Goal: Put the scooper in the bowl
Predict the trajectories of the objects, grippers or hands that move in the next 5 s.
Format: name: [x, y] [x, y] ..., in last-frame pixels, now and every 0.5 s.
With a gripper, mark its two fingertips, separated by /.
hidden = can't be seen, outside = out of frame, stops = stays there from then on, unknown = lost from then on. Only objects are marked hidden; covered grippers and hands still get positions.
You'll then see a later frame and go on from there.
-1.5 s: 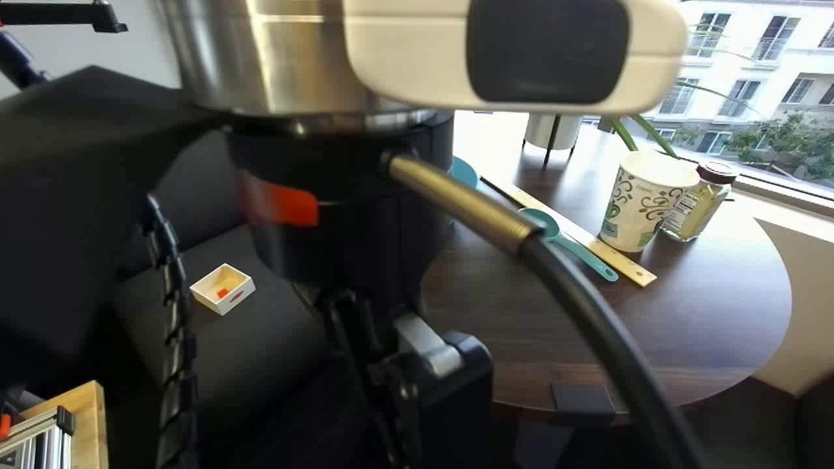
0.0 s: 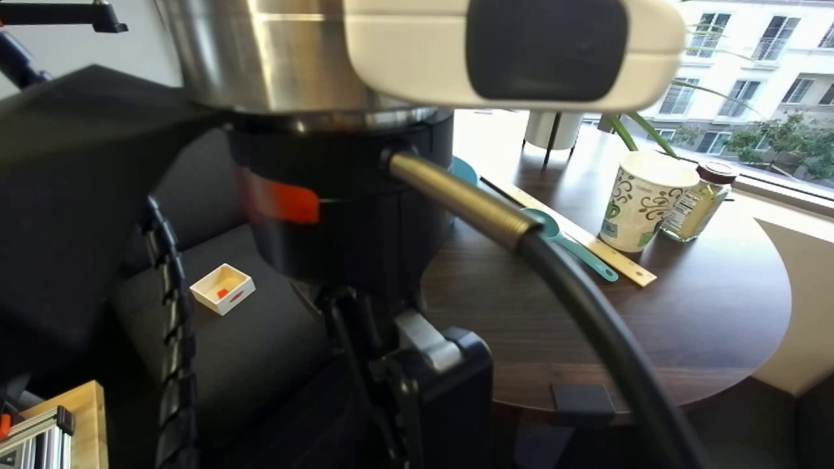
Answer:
gripper: outside/[348, 355] [399, 247]/[353, 195] [479, 235]/[451, 179] [492, 242]/[471, 181] [470, 255]/[481, 200] [492, 256]/[518, 208] [485, 251]/[519, 208] [510, 255]/[553, 232] [549, 253]/[594, 235] [556, 270]/[592, 255] [575, 265]/[587, 260]

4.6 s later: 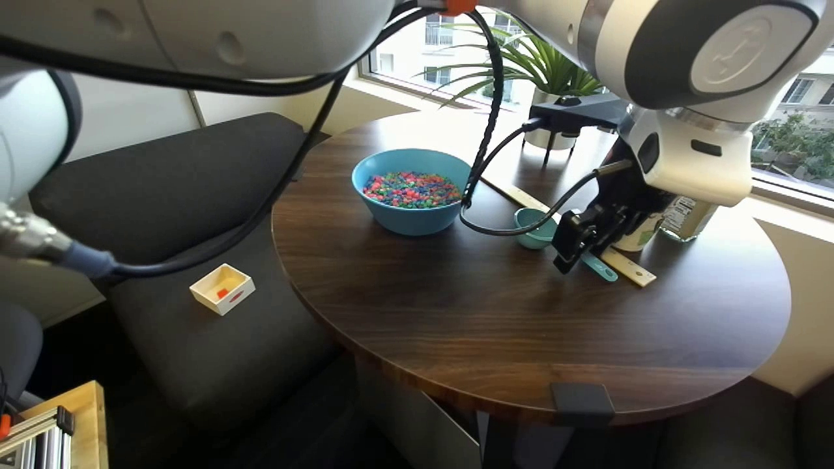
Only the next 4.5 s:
teal plastic scooper: [562, 242] [574, 235] [602, 176] [580, 123] [527, 123] [510, 137] [493, 151] [460, 176] [446, 181] [451, 183]
gripper: [559, 271]/[588, 258] [578, 264]/[591, 258] [629, 208]/[641, 198] [593, 119]/[603, 108] [538, 145]/[548, 133] [518, 166]/[526, 154] [517, 159]/[524, 147] [478, 185]/[482, 175] [469, 187]/[472, 175] [483, 190]/[491, 157]

